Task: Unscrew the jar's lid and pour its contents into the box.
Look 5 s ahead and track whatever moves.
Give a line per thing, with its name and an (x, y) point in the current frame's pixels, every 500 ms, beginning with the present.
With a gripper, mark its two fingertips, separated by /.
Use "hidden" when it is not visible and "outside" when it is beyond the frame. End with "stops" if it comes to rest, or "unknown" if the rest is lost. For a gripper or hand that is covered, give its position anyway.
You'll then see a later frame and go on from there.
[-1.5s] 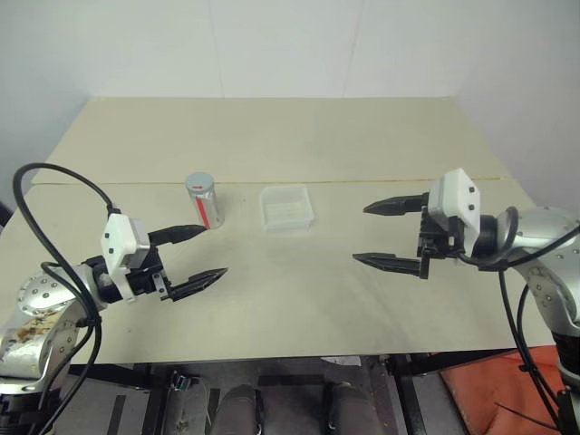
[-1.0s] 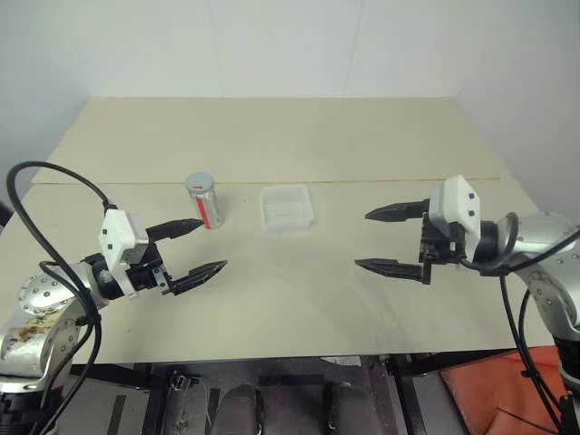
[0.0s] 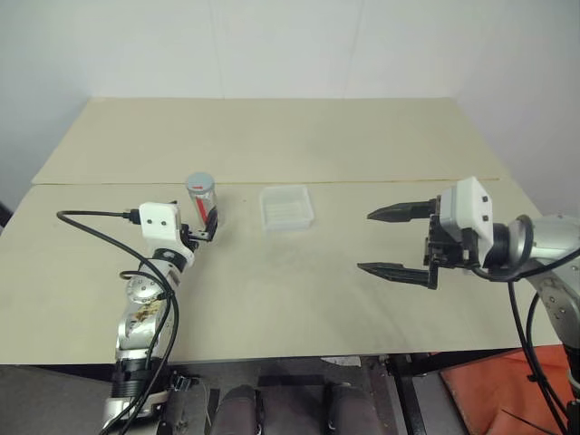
clear jar with red stripe: (206, 203) (204, 200) (203, 198) (198, 197) (237, 221) (270, 233) (270, 239) (267, 253) (260, 263) (256, 256) (256, 240)
gray lid with red mark: (200, 182) (199, 180) (198, 178) (193, 177) (231, 195) (266, 209) (268, 216) (266, 231) (258, 242) (253, 234) (252, 218)
left gripper: (175, 201)/(216, 207) (178, 196)/(216, 201) (182, 191)/(217, 196) (182, 186)/(215, 194) (234, 207)/(256, 225) (268, 218)/(285, 243) (269, 223)/(286, 250) (266, 234)/(282, 267) (260, 242)/(275, 278) (256, 237)/(272, 269) (256, 226)/(273, 250)
right gripper: (366, 217)/(356, 265) (365, 216)/(355, 264) (364, 215)/(354, 263) (363, 214)/(351, 261) (318, 190)/(303, 235) (278, 182)/(259, 225) (266, 191)/(249, 231) (255, 210)/(251, 249) (238, 226)/(253, 265) (239, 205)/(243, 255) (254, 187)/(234, 231)

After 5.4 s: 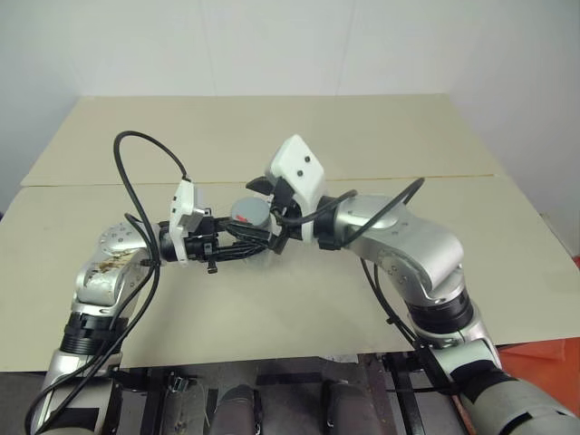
right gripper: (246, 186)/(218, 223) (258, 193)/(235, 234) (255, 186)/(231, 227) (252, 179)/(226, 220) (247, 175)/(222, 214) (253, 176)/(229, 217) (272, 181)/(249, 221) (291, 176)/(268, 214) (277, 181)/(259, 223) (253, 186)/(235, 229) (248, 190)/(229, 232)

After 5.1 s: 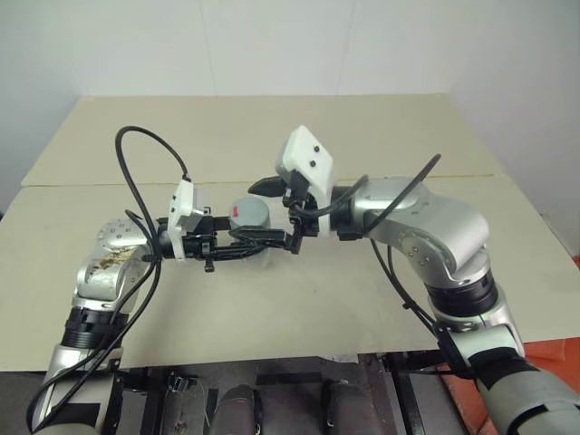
clear jar with red stripe: (253, 235) (253, 235) (248, 254) (243, 233) (237, 205) (244, 162) (275, 131) (267, 152) (229, 170) (215, 204) (217, 208)
gray lid with red mark: (249, 214) (249, 215) (269, 175) (299, 177) (329, 209) (347, 227) stops
left gripper: (250, 222)/(267, 247) (250, 222)/(268, 247) (249, 240)/(265, 266) (241, 220)/(259, 244) (232, 192)/(254, 216) (240, 151)/(261, 167) (282, 129)/(295, 130) (272, 146)/(283, 153) (233, 154)/(242, 177) (199, 194)/(228, 202) (199, 198)/(231, 205)
right gripper: (247, 190)/(228, 233) (243, 196)/(229, 228) (261, 155)/(249, 188) (293, 154)/(278, 186) (325, 183)/(308, 211) (339, 199)/(324, 227) (338, 204)/(328, 234) (334, 202)/(324, 232) (332, 201)/(323, 233) (340, 197)/(328, 228) (344, 195)/(330, 225)

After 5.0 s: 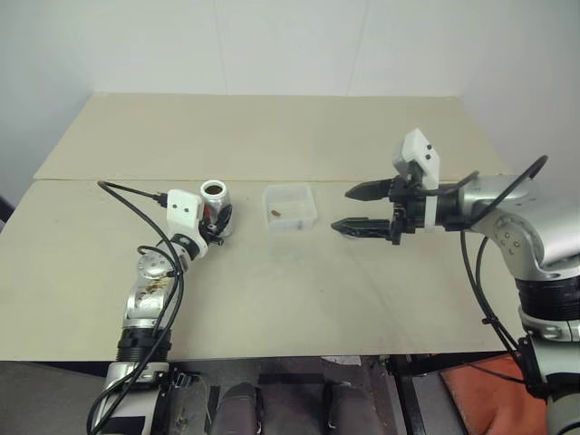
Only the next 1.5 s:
left gripper: (199, 198)/(231, 205) (187, 231)/(222, 244) (176, 227)/(204, 264) (177, 222)/(200, 263)
right gripper: (344, 195)/(330, 225) (347, 198)/(333, 230) (349, 210)/(335, 244) (347, 212)/(334, 249)

